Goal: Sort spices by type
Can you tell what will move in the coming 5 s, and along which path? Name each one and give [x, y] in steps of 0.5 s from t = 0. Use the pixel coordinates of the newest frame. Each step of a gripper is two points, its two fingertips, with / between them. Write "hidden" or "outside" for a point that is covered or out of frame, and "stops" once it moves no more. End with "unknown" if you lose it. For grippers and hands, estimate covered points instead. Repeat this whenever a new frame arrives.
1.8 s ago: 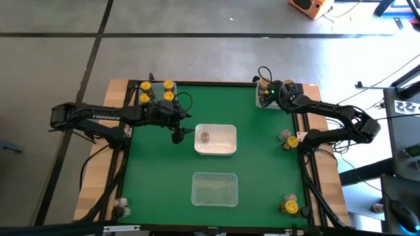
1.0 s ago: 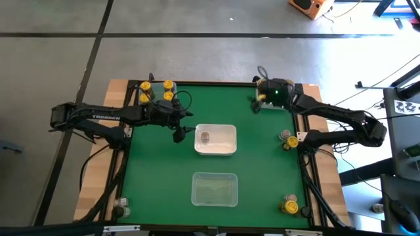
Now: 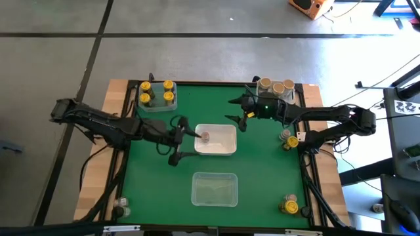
small brown-lidded spice jar: [121, 202] [121, 202] [121, 202] [121, 202] hidden hidden hidden hidden hidden hidden [123, 220]
robot's left gripper: [201, 138]/[198, 154] [184, 158]/[182, 175] [154, 177]/[156, 191] [151, 191]/[151, 206] [123, 201]/[123, 216] [118, 202]/[117, 218] [118, 204]/[117, 220] [120, 205]/[118, 219] [124, 205]/[124, 216] [141, 190]/[141, 201] [161, 171]/[161, 181]
robot's right gripper: [225, 116]/[228, 103] [220, 129]/[219, 114] [216, 126]/[215, 109] [208, 128]/[206, 112] [207, 128]/[206, 113] [207, 128]/[206, 112] [207, 129]/[206, 113] [207, 129]/[206, 113] [207, 129]/[206, 113] [208, 135]/[206, 118] [206, 133]/[205, 117]

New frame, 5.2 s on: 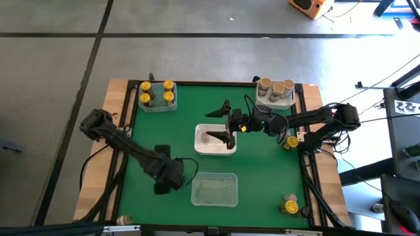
robot's left gripper: [166, 165]/[166, 175] [169, 166]/[168, 176] [172, 164]/[171, 175] [165, 165]/[164, 179] [139, 188]/[140, 203] [122, 204]/[124, 218] [121, 204]/[122, 219] [121, 204]/[122, 219] [123, 205]/[123, 215] [131, 189]/[131, 198] [146, 169]/[147, 177]

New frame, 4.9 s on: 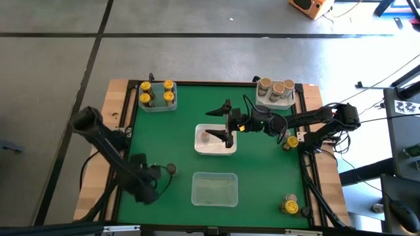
small brown-lidded spice jar: hidden hidden hidden hidden hidden [157, 173] [161, 172] [162, 169] [163, 168] stops
robot's left gripper: [144, 173]/[145, 181] [152, 167]/[153, 175] [153, 166]/[153, 175] [152, 166]/[153, 175] [149, 169]/[149, 180] [150, 169]/[151, 179] [154, 169]/[157, 177] [153, 169]/[157, 177] [157, 168]/[162, 175] [160, 168]/[165, 175] [161, 163]/[166, 170]

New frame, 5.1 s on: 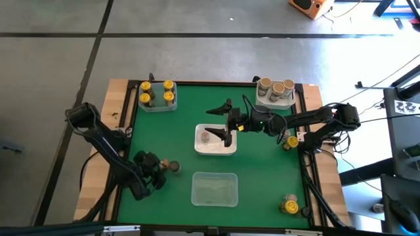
small brown-lidded spice jar: [163, 165] [163, 161] [161, 159] [167, 148] hidden hidden hidden hidden hidden hidden hidden
robot's left gripper: [161, 162]/[166, 169] [160, 160]/[165, 166] [158, 159]/[161, 165] [158, 146]/[161, 154] [179, 135]/[179, 143] [192, 133]/[191, 141] [199, 138]/[196, 145] [202, 138]/[200, 146] [202, 140]/[199, 147] [202, 141]/[199, 148] [202, 141]/[198, 150]
robot's right gripper: [205, 128]/[206, 112] [205, 128]/[206, 112] [205, 128]/[206, 112] [209, 130]/[210, 114] [226, 122]/[229, 106] [234, 118]/[239, 103] stops

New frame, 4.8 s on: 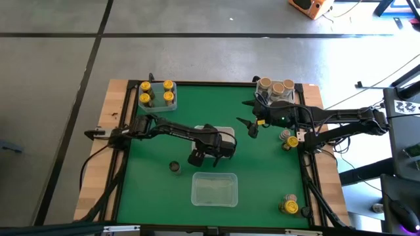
small pink-labelled spice jar: [285, 135] [285, 135] [285, 135] [285, 135] [285, 135] [285, 135] [285, 135] [278, 138] [271, 137] [255, 134] [226, 132]
robot's left gripper: [202, 141]/[198, 150] [198, 141]/[193, 150] [183, 137]/[182, 149] [172, 138]/[172, 150] stops
robot's right gripper: [237, 118]/[242, 103] [237, 118]/[242, 103] [236, 119]/[241, 105] [248, 117]/[256, 106] [270, 120]/[283, 113] [276, 127]/[289, 122] [279, 133]/[292, 129] [273, 140]/[284, 136] [270, 140]/[276, 137] [251, 133]/[257, 130] [226, 135]/[229, 129]

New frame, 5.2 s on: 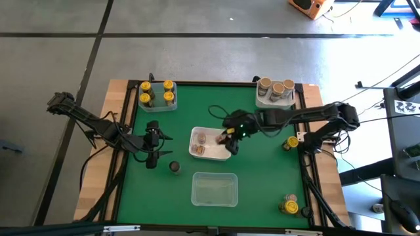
robot's right gripper: [220, 142]/[222, 136] [212, 146]/[214, 139] [218, 146]/[221, 139] [219, 147]/[222, 140] [218, 147]/[222, 137] [189, 160]/[192, 144] [171, 172]/[173, 157] [170, 174]/[172, 159] [170, 171]/[173, 159] [171, 173]/[172, 163] [194, 177]/[195, 167]

